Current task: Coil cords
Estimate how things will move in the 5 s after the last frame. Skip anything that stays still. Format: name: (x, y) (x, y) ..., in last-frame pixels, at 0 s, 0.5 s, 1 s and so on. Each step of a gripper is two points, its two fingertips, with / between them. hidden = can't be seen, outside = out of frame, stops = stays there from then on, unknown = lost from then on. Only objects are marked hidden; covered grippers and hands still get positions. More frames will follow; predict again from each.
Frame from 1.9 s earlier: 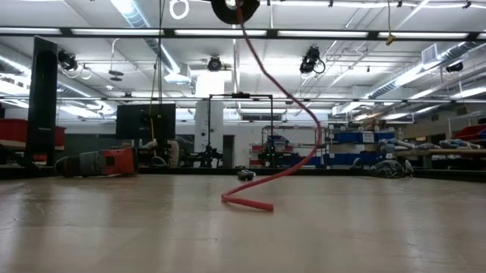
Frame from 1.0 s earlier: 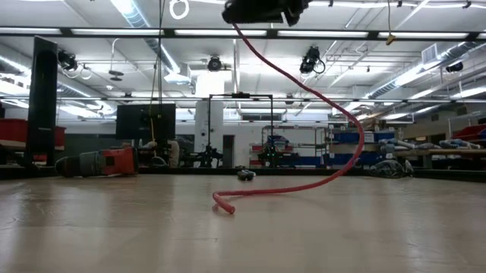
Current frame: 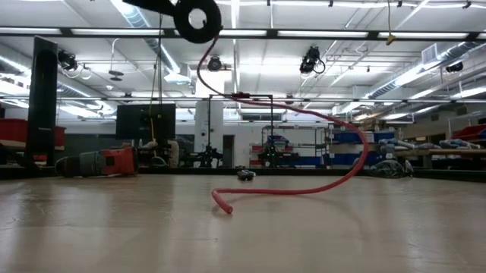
black spool: (197, 19) (218, 23) (183, 53) (184, 56) (204, 56) (206, 65) (205, 66) (212, 29) (223, 56) (235, 101) (248, 131)
red cord: (283, 124) (289, 134) (274, 141) (273, 141) (282, 141) (278, 140) (273, 150) (284, 140) (279, 134) (270, 130) (263, 124)
left gripper: (183, 15)/(184, 11) (202, 27)/(203, 21) (168, 46)/(171, 39) (169, 47)/(172, 42) (190, 52)/(192, 47) (193, 62)/(195, 58) (193, 64)/(195, 60) (198, 27)/(196, 22) outside outside outside
right gripper: outside outside outside outside (207, 16)/(206, 10) (185, 28)/(181, 21) (190, 49)/(186, 41) (234, 30)/(230, 21) (245, 31)/(242, 23) (247, 39)/(244, 33) (248, 46)/(245, 42)

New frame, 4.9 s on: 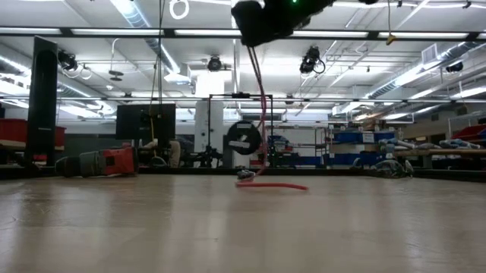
black spool: (245, 137) (263, 104) (282, 72) (296, 45) (290, 42) (285, 39) (299, 36) (292, 31) (304, 33) (303, 29) (299, 24)
red cord: (262, 127) (268, 112) (273, 97) (278, 84) (276, 82) (275, 80) (273, 77) (273, 72) (275, 72) stops
left gripper: outside outside outside (227, 46)/(225, 39) (240, 42)/(236, 31) (253, 39)/(246, 23) (259, 43)/(254, 32) (265, 44)/(260, 33) (288, 47)/(284, 36) (291, 41)/(288, 31) (289, 32)/(286, 25)

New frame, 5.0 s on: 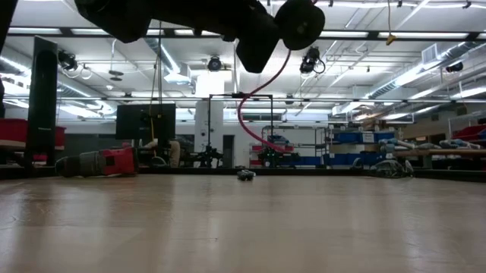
black spool: (299, 24) (279, 2) hidden hidden hidden hidden hidden hidden hidden hidden hidden
red cord: (279, 74) (283, 97) (304, 111) (276, 118) (283, 111) (271, 107) stops
left gripper: (289, 32)/(286, 25) (272, 6)/(270, 2) outside outside outside outside outside outside outside outside outside

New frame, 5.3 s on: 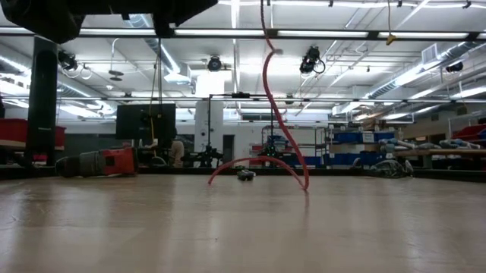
black spool: hidden hidden (246, 24) (245, 21) (245, 19) (243, 12) (246, 20) hidden hidden hidden hidden
red cord: (273, 108) (265, 117) (254, 127) (254, 125) (254, 124) (255, 122) (255, 126) (253, 127) (251, 125) (249, 122) (247, 119)
right gripper: outside outside (221, 17)/(224, 13) (221, 14)/(224, 9) (223, 11)/(226, 7) (241, 6)/(241, 1) outside outside outside outside outside

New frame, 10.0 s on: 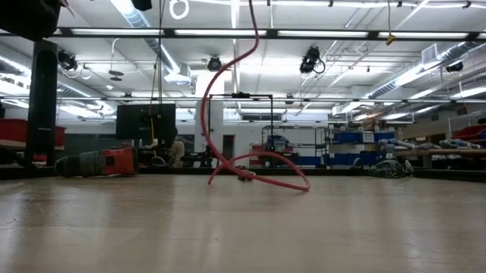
black spool: hidden (205, 1) (218, 16) (229, 35) (231, 46) (226, 48) (209, 39) (204, 33) (204, 34) (203, 36) (200, 39)
red cord: (241, 119) (238, 124) (241, 130) (244, 134) (244, 137) (241, 137) (235, 133) stops
left gripper: outside outside outside (191, 13)/(188, 3) (193, 22)/(191, 12) (194, 33)/(195, 24) (187, 37)/(189, 30) (183, 30)/(185, 25) (184, 33)/(186, 28) stops
right gripper: outside outside (241, 13)/(239, 9) (251, 31)/(250, 26) (253, 41)/(252, 35) (248, 41)/(246, 35) (230, 32)/(228, 27) (226, 27)/(224, 22) (226, 27)/(225, 22) (227, 26)/(224, 20) (228, 17)/(223, 10)

